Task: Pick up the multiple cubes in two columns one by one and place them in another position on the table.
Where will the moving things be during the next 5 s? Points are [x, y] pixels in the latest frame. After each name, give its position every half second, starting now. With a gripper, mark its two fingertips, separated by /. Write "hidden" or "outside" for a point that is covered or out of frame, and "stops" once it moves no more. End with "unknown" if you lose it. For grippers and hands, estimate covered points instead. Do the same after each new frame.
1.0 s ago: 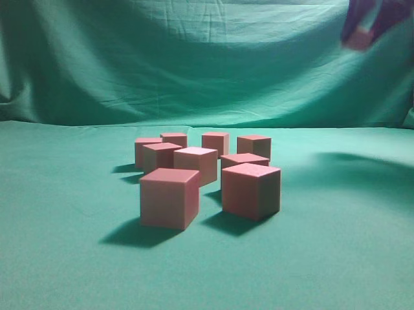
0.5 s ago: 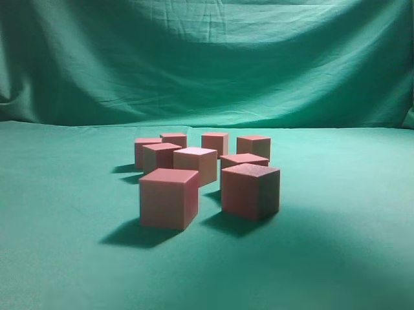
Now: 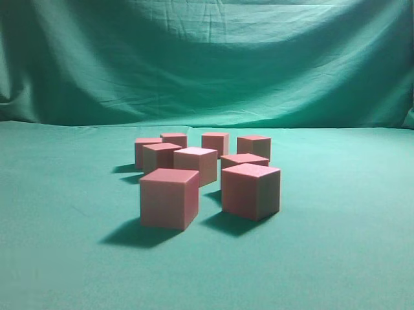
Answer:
pink cube: hidden [97, 12] [84, 95] [96, 167] [99, 183] [100, 186] stops
black robot gripper: outside [72, 6]/[131, 9] [58, 103]/[114, 100] [70, 179]/[121, 169] [68, 190]/[123, 181] [40, 165]/[128, 159] [20, 149]/[131, 144] outside outside outside outside

